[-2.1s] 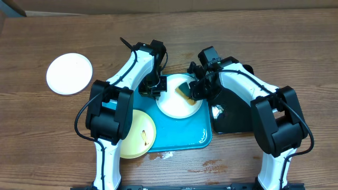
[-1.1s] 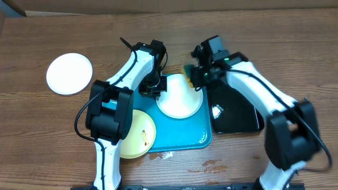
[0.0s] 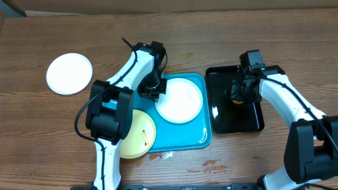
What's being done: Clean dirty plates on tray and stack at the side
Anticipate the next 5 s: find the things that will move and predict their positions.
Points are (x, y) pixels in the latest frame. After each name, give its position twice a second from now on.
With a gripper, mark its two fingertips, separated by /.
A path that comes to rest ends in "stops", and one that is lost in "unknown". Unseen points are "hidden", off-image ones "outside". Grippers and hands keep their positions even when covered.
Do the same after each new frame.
white plate: (179, 100) (177, 93) (180, 80) (203, 68) (221, 65) (230, 64) (225, 66) stops
robot's left gripper: (156, 101)/(156, 101) (155, 90)/(155, 90) (157, 76)/(157, 76) (181, 61)/(181, 61) (204, 47)/(204, 47) (214, 48)/(214, 48) (212, 53)/(212, 53) (209, 54)/(209, 54) stops
robot's right gripper: (239, 97)/(239, 97) (233, 94)/(246, 96) (232, 84)/(248, 87) (248, 78)/(262, 86) (249, 77)/(261, 84) (251, 64)/(263, 70) (254, 55)/(267, 63) (265, 64)/(265, 64) (249, 66)/(249, 66) (244, 62)/(244, 62) (244, 63)/(244, 63)

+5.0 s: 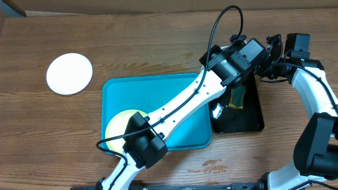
white plate: (224, 69) (224, 69) (224, 69) (224, 69) (224, 68) (215, 67) (166, 63) (73, 49) (65, 70) (69, 73) (69, 73)
robot's left gripper: (210, 55)/(210, 55) (210, 55)/(210, 55) (210, 55)/(210, 55) (210, 55)/(210, 55) (210, 55)/(210, 55) (204, 55)/(204, 55) (138, 42)/(138, 42) (48, 62)/(48, 62) (43, 81)/(43, 80) (56, 92)/(69, 77) (81, 74)/(100, 61)
robot's right gripper: (244, 63)/(244, 63) (242, 66)/(243, 67) (239, 65)/(239, 65) (241, 63)/(241, 63) (240, 67)/(240, 67) (238, 76)/(243, 80) (236, 85)/(246, 92) (227, 91)/(241, 98) (226, 93)/(239, 100) (226, 93)/(239, 100) (223, 93)/(243, 102)

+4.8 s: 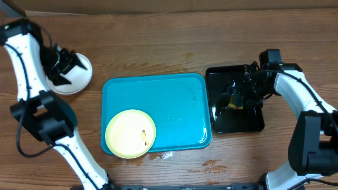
yellow plate: (130, 134) (130, 134) (130, 134) (130, 134) (130, 134) (135, 127) (136, 125) (136, 125) (137, 124) (137, 124) (142, 120)
robot's left gripper: (73, 82)/(88, 69) (91, 105)/(115, 95) (100, 140)/(118, 129) (103, 143)/(117, 133) (106, 146)/(117, 139) (111, 140)/(113, 139) (119, 127)/(119, 127) (119, 125)/(126, 122) (109, 137)/(118, 132) (115, 139)/(119, 136) (123, 125)/(124, 124)

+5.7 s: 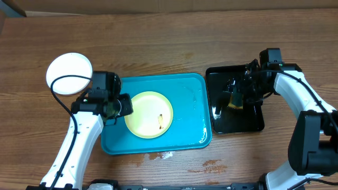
yellow plate: (148, 115) (154, 112) (159, 110) (163, 108) (168, 109) (169, 106) stops
robot's left gripper: (123, 109)/(130, 107) (125, 123)/(131, 121) (137, 110)/(140, 109) (141, 103)/(144, 102) (147, 102)/(148, 102) (142, 113)/(148, 112) (138, 100)/(147, 99) (147, 103)/(147, 103) (143, 102)/(156, 102) (139, 97)/(153, 97) (142, 103)/(157, 102)
robot's right gripper: (223, 90)/(243, 99) (223, 90)/(243, 99) (223, 90)/(243, 99) (223, 90)/(243, 99) (223, 90)/(243, 99) (223, 90)/(243, 99) (223, 90)/(243, 99) (223, 90)/(243, 99) (223, 90)/(243, 99) (223, 90)/(241, 99) (226, 96)/(245, 102)

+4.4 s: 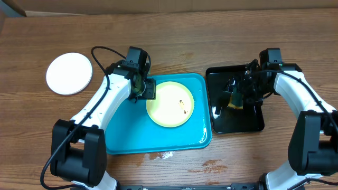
green and yellow sponge: (237, 98) (236, 98) (235, 99) (235, 98) (234, 96) (234, 97) (235, 97) (235, 98) (236, 98) (238, 93) (239, 91)
robot's left gripper: (140, 94)/(154, 94) (141, 102)/(157, 102) (142, 103)/(158, 102) (143, 103)/(158, 102) (143, 102)/(158, 101) (143, 102)/(158, 101) (143, 99)/(159, 98) (143, 99)/(159, 98) (143, 99)/(159, 98) (151, 101)/(152, 101) (151, 100)/(151, 100)
robot's right gripper: (223, 90)/(242, 99) (225, 97)/(243, 103) (231, 84)/(249, 89) (235, 87)/(238, 88) (229, 89)/(245, 94) (234, 102)/(237, 103) (229, 84)/(245, 88) (236, 87)/(238, 88) (228, 90)/(245, 93) (238, 89)/(239, 89) (239, 87)/(240, 87)

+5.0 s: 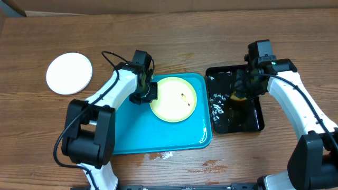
yellow plate: (173, 99) (172, 94) (172, 90) (173, 91) (175, 92) (176, 95) (177, 97) (177, 97) (177, 98) stops
green and yellow sponge: (239, 91) (238, 93) (235, 94) (219, 90) (189, 85) (184, 85) (181, 86) (182, 88) (184, 90) (188, 93) (191, 95)
robot's left gripper: (151, 100)/(151, 100) (145, 93)/(145, 93) (150, 90)/(150, 90) (149, 90)/(149, 90) (152, 94)/(153, 94) (155, 98)/(155, 98) stops
robot's right gripper: (239, 87)/(240, 87) (238, 90)/(238, 90) (236, 91)/(237, 91) (218, 85)/(219, 85) (185, 83)/(185, 83) (181, 79)/(181, 79) (180, 78)/(180, 78) (182, 80)/(182, 80) (185, 84)/(185, 84) (188, 86)/(188, 86) (192, 89)/(192, 89)

